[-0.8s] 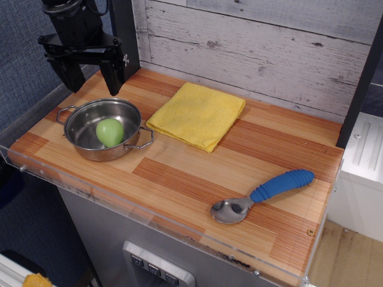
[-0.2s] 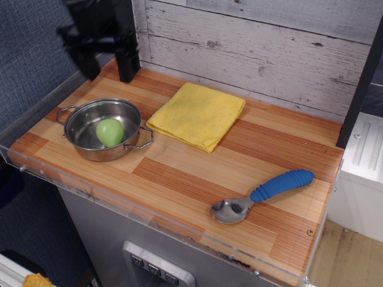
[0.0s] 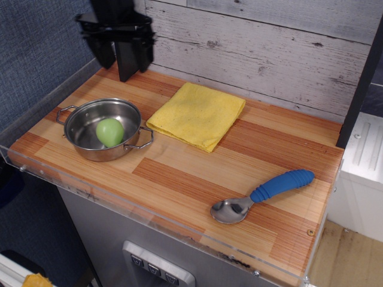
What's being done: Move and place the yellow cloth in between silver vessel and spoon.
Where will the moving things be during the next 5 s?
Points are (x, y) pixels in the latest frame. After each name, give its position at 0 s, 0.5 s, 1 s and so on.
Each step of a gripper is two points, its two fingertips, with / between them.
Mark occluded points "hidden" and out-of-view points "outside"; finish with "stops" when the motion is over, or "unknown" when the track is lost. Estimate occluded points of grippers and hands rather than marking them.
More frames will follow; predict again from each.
yellow cloth: (197, 116) (197, 116) (197, 116) (202, 115) (209, 115) (218, 121) (223, 136) (218, 156) (191, 168) (178, 174) (178, 174)
black robot gripper: (108, 68)/(144, 72) (153, 69)/(185, 80) (167, 87)/(196, 101) (178, 102)/(206, 117) (190, 108)/(218, 124) (200, 113)/(226, 131) (204, 126)/(231, 146) (199, 144)/(226, 167) (165, 155)/(193, 178) (148, 159)/(177, 182) (148, 150)/(178, 173)

